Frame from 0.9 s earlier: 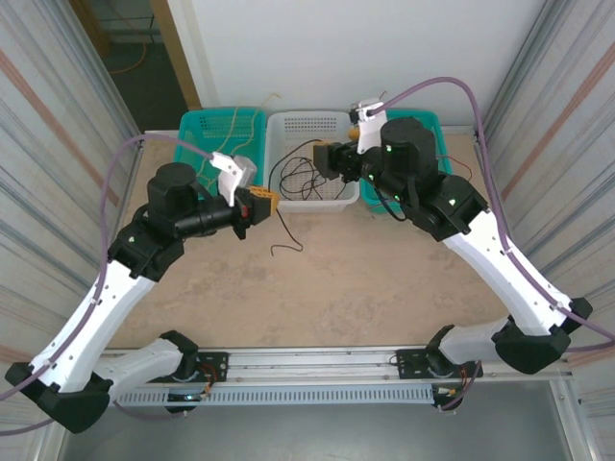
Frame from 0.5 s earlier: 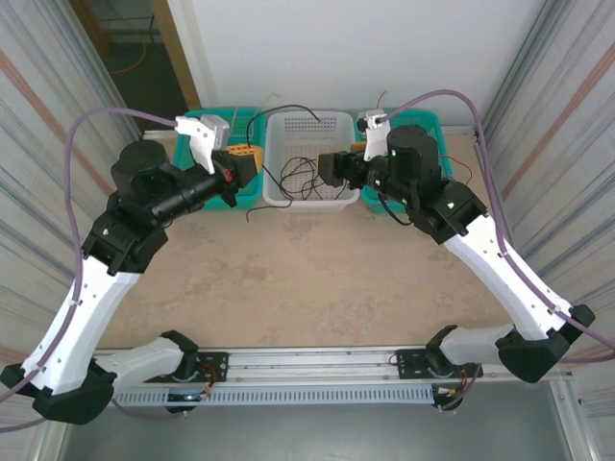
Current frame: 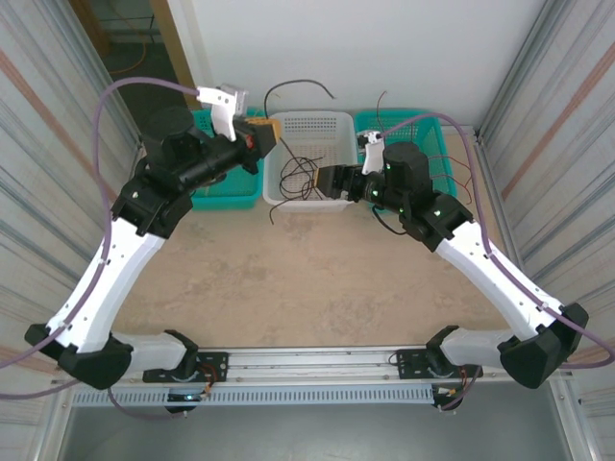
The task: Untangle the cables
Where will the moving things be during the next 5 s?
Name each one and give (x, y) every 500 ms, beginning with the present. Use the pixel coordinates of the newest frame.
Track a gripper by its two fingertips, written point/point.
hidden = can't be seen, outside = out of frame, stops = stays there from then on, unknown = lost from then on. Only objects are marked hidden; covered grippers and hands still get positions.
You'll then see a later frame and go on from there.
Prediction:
black cable: (287, 146) (313, 100) (316, 120) (320, 144) (313, 155) stops
robot's left gripper: (278, 124)/(279, 125) (298, 64)/(299, 65) (302, 92)/(303, 92) (296, 118)/(310, 115) (283, 135)/(301, 131) (188, 174)/(229, 176) (150, 244)/(186, 237) (159, 223)/(193, 218) (167, 218)/(201, 216) (164, 222)/(198, 217) (184, 219)/(216, 219)
robot's right gripper: (319, 172)/(343, 170) (365, 176)/(392, 180) (370, 182)/(399, 187) (373, 183)/(401, 188) (373, 182)/(402, 186) (373, 170)/(408, 175) (421, 211)/(454, 221) (419, 220)/(453, 225) (418, 214)/(450, 219) stops

